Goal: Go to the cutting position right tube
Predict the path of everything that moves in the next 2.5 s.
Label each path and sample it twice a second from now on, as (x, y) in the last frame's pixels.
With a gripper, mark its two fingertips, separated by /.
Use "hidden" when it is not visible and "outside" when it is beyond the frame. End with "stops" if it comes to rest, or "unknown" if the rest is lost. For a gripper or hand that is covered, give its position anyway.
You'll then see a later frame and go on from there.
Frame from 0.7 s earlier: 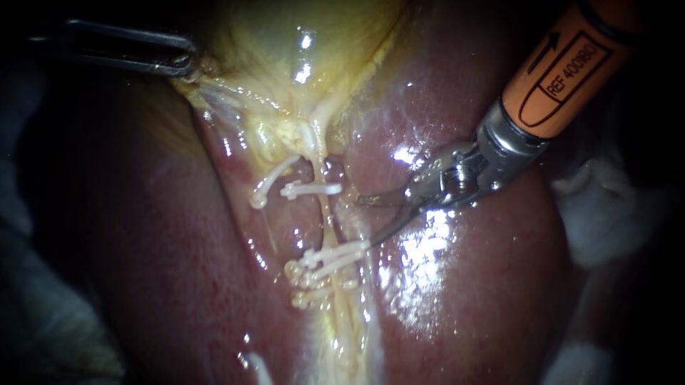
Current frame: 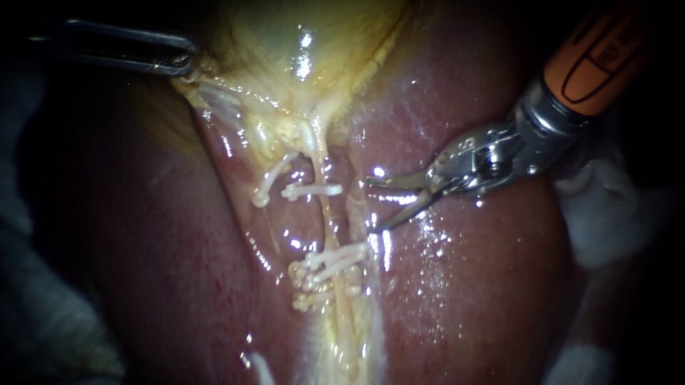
right gripper: (365, 182)/(371, 232) (351, 197)/(365, 243) (335, 216)/(344, 260) (307, 222)/(318, 265) (278, 228)/(292, 270) (256, 233)/(272, 274)

